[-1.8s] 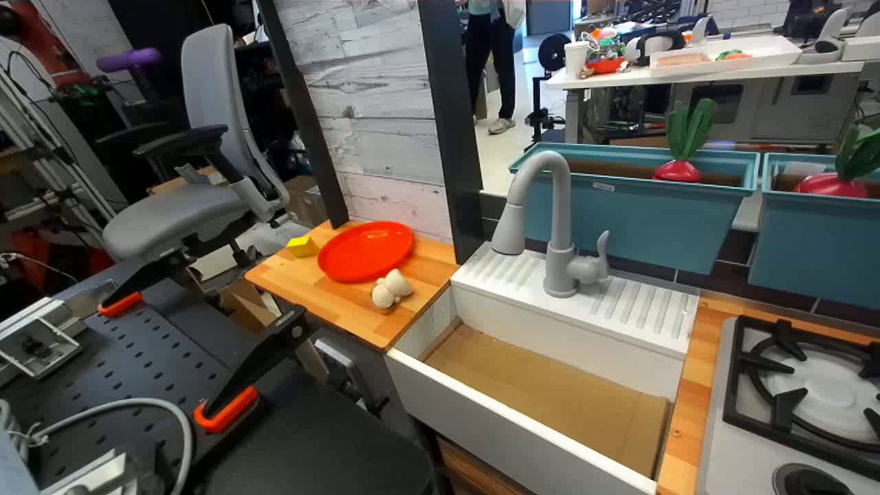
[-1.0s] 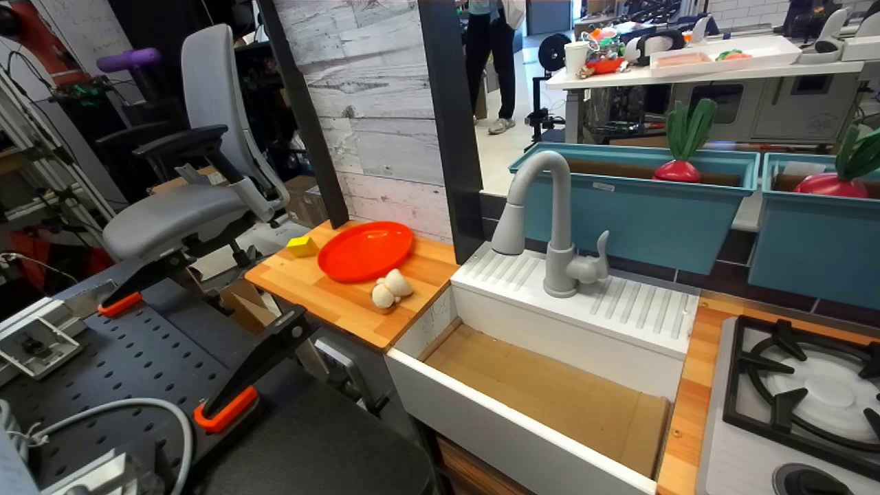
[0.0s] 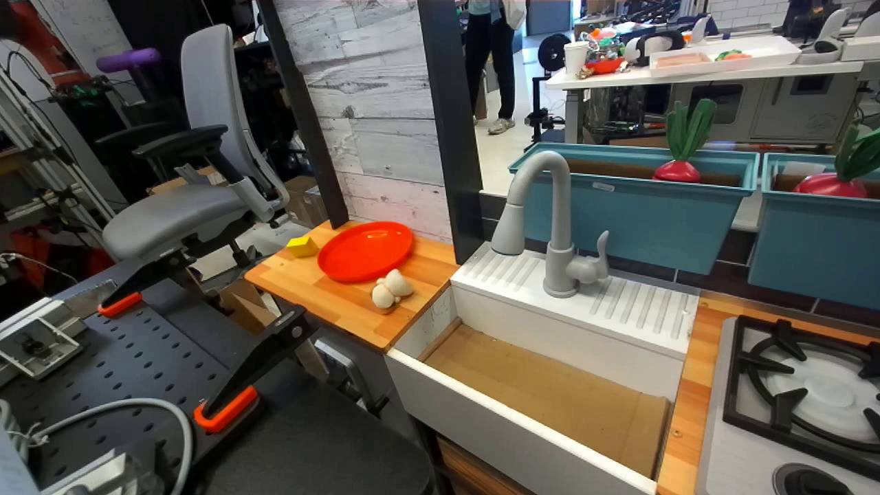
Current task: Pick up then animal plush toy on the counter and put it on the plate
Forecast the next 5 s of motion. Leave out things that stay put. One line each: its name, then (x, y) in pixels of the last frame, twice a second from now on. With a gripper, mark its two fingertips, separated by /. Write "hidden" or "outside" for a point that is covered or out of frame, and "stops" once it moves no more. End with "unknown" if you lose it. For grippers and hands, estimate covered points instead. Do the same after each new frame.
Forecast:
gripper: outside/(9, 30) (178, 177)/(170, 178) (261, 311)/(246, 293) (279, 319)/(261, 299) (279, 319)/(261, 299) (279, 319)/(261, 299) (283, 313)/(267, 293) (316, 274)/(297, 259) (371, 257)/(342, 250) (388, 285)/(358, 272) (398, 309)/(369, 290)

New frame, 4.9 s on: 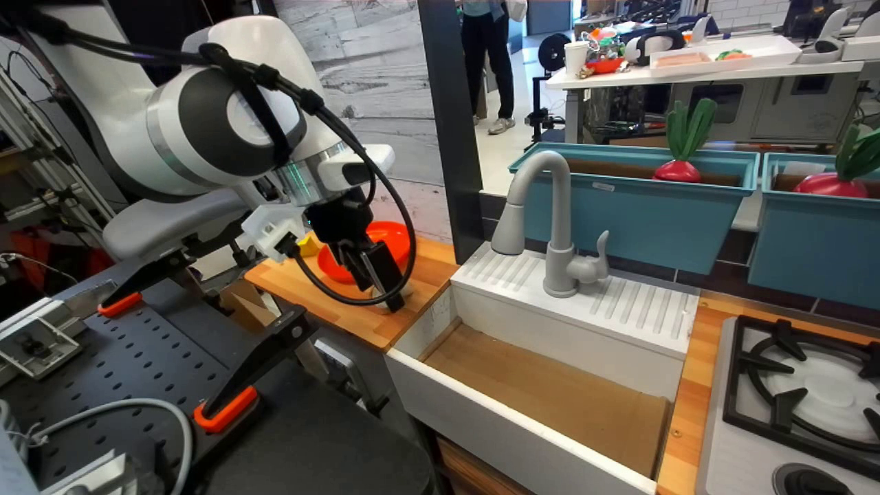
beige animal plush toy: (390, 289) (400, 290) (401, 289) (403, 289) (404, 290) (406, 290) (408, 290) (415, 291) (415, 286) (396, 265) (374, 243)
gripper: (396, 307)/(367, 289) (403, 314)/(383, 301) (398, 310)/(395, 309) (398, 308)/(397, 308) (401, 301)/(380, 294) (409, 287)/(368, 279) (418, 287)/(376, 277) (423, 297)/(398, 289) (424, 291)/(418, 289) (406, 274)/(402, 273) (370, 237)/(366, 236)

